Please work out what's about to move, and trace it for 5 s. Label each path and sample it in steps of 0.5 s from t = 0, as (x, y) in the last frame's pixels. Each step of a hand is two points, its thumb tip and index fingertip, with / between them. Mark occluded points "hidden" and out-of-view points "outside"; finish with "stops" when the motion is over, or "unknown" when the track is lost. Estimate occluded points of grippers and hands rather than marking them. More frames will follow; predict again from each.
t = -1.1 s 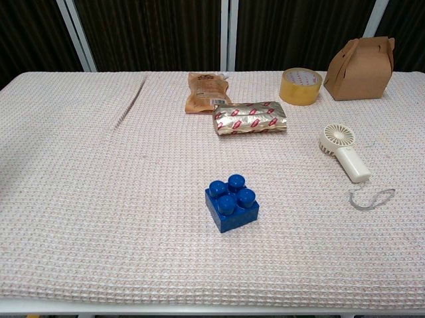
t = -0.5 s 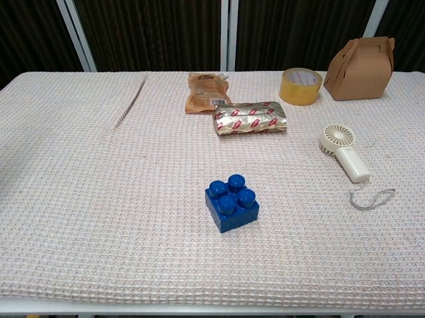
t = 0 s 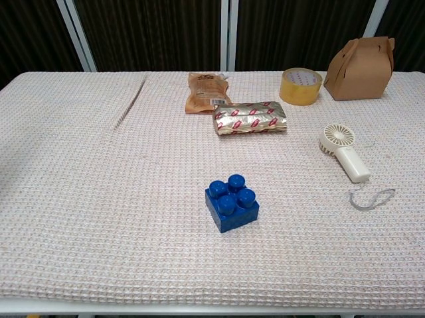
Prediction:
black and grey robot hand: outside outside outside (405, 190)/(358, 141) (390, 189)/(346, 142) (390, 190)/(347, 143) (392, 193)/(349, 146) (391, 196)/(349, 147) (392, 194)/(350, 145) (394, 186)/(352, 138) outside

